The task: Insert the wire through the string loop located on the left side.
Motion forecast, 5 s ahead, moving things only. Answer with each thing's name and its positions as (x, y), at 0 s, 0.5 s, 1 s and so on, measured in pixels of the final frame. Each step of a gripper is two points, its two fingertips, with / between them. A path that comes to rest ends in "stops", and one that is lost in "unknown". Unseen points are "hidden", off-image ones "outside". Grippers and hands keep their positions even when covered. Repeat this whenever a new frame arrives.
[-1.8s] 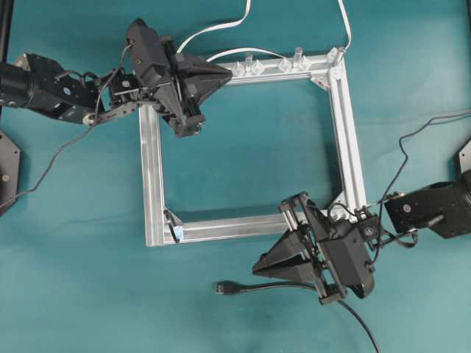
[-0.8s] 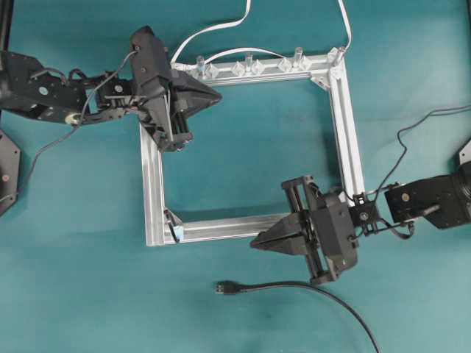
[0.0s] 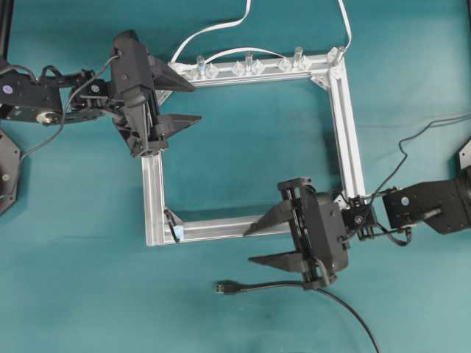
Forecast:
black USB wire: (305, 287) (305, 287) (305, 287) (305, 287) (305, 287) (305, 287) (305, 288) (305, 289) (305, 290) (309, 289) (314, 283)
robot's left gripper: (193, 83)/(201, 125) (190, 94)/(198, 142) (185, 96)/(194, 143) (166, 101)/(176, 147) (147, 104)/(156, 150) (144, 105)/(154, 151) (143, 106)/(152, 152) (141, 107)/(150, 153) (141, 107)/(150, 153) (142, 108)/(150, 154) (144, 111)/(152, 157)
robot's right gripper: (254, 267)/(247, 235) (252, 269)/(248, 236) (256, 284)/(252, 251) (252, 287)/(250, 253) (242, 299)/(241, 266) (244, 309)/(241, 277) (245, 306)/(244, 274) (249, 299)/(249, 291) stops

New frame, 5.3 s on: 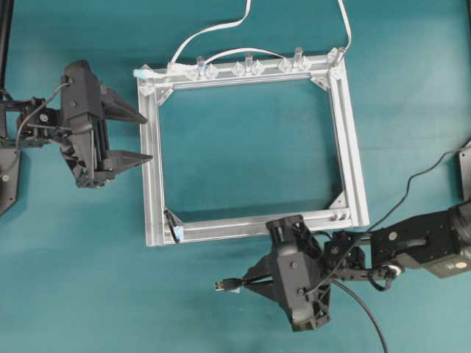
black USB wire: (315, 277) (319, 277) (322, 256) (325, 237) (325, 234) (325, 234) (325, 233) (325, 233) (324, 233) (308, 233) (292, 233)
robot's left gripper: (144, 116)/(151, 163) (143, 119)/(150, 166) (142, 121)/(148, 167) (142, 125)/(147, 172) (143, 127)/(147, 174) (143, 128)/(147, 175) (133, 128)/(137, 176) (103, 167)/(93, 219) (102, 182)/(93, 233) stops
robot's right gripper: (246, 289)/(245, 281) (250, 289)/(248, 281) (242, 259)/(241, 251) (235, 232)/(234, 224) (234, 226)/(233, 219) (233, 226)/(233, 218) (233, 226)/(233, 219) (233, 226)/(232, 218) (233, 226)/(232, 218) (221, 228)/(220, 220) (193, 227)/(192, 219)

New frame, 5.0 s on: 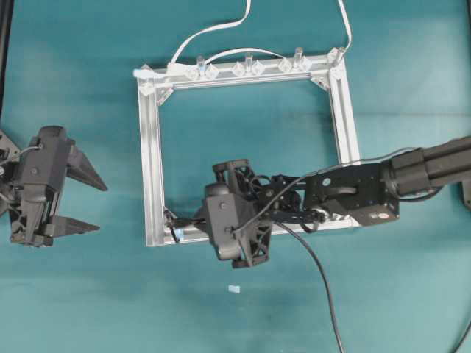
black USB wire: (291, 233) (286, 233) (282, 233) (277, 232) (277, 232) (277, 232) (277, 233) (277, 234) (277, 235) (277, 236) (276, 251)
robot's left gripper: (106, 183)/(96, 233) (105, 183)/(96, 233) (106, 183)/(96, 233) (127, 191)/(119, 241) (155, 200)/(150, 249) (166, 204)/(163, 251) (166, 220)/(165, 235) (166, 220)/(166, 235) (167, 220)/(166, 235) (168, 221)/(167, 236) (163, 221)/(162, 236)
robot's right gripper: (193, 227)/(192, 220) (179, 227)/(179, 219) (173, 228)/(173, 220) (173, 228)/(173, 221) (173, 228)/(173, 221) (173, 228)/(172, 220) (173, 229)/(172, 221) (174, 229)/(173, 222) (177, 232)/(177, 225) (183, 253)/(180, 204) (184, 253)/(181, 204)

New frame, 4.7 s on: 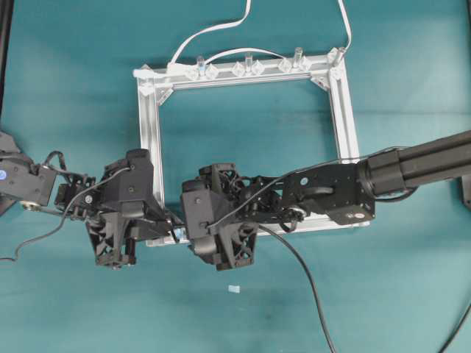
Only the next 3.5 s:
black USB wire: (277, 236) (276, 263) (276, 287) (277, 297) (279, 307) (280, 315) stops
robot's left gripper: (167, 221)/(166, 236) (145, 217)/(145, 232) (112, 216)/(110, 231) (98, 221)/(96, 236) (98, 215)/(95, 242) (100, 207)/(94, 250) (95, 199)/(84, 243) (85, 171)/(77, 216)
robot's right gripper: (184, 253)/(181, 204) (191, 252)/(186, 203) (199, 251)/(195, 202) (199, 251)/(195, 202) (199, 251)/(195, 202) (199, 251)/(194, 202) (190, 240)/(187, 187) (203, 216)/(204, 161)

